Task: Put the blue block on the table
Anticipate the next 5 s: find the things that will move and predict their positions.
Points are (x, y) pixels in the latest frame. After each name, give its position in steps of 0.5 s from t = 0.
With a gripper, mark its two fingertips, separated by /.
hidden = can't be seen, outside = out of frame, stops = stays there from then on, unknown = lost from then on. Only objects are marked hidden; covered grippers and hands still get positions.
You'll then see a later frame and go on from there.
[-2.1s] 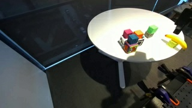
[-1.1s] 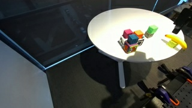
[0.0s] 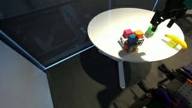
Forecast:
gripper: (168, 28)/(154, 31) (162, 29)/(148, 33) (152, 28)/(139, 32) (145, 31)/(133, 34) (144, 31)/(133, 34) (144, 31)/(133, 33) (142, 33)/(131, 35) (141, 35)/(130, 37) (140, 35)/(129, 37) (140, 36)/(129, 38) (138, 38)/(131, 39)

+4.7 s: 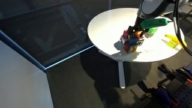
blue block: (133, 40) (134, 38) (136, 36) (141, 35) (148, 34) (152, 35) (155, 37) (157, 38) (157, 39) stops
gripper: (140, 37)/(129, 39) (137, 38)/(131, 39) (139, 35)/(132, 35) (146, 34)/(139, 35) (153, 33)/(146, 34) (158, 35)/(151, 36) (161, 37)/(154, 38) (162, 37)/(155, 38) (161, 39)/(154, 40) stops

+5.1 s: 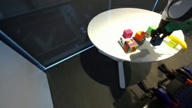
blue block: (156, 41) (157, 42) (158, 43) (159, 45) (158, 47) stops
gripper: (161, 40)/(154, 41) (161, 41)/(154, 42) (163, 43)/(156, 44) (163, 45)/(156, 46) (163, 45)/(155, 46) (166, 44)/(154, 45) (165, 40)/(153, 42) (159, 40)/(148, 44) (161, 45)/(151, 51) (165, 42)/(154, 47) (167, 36)/(155, 40)

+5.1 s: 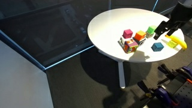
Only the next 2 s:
gripper: (168, 36)/(156, 39) (176, 30)/(162, 33) (188, 26)/(173, 30) outside/(178, 27) outside/(178, 27)

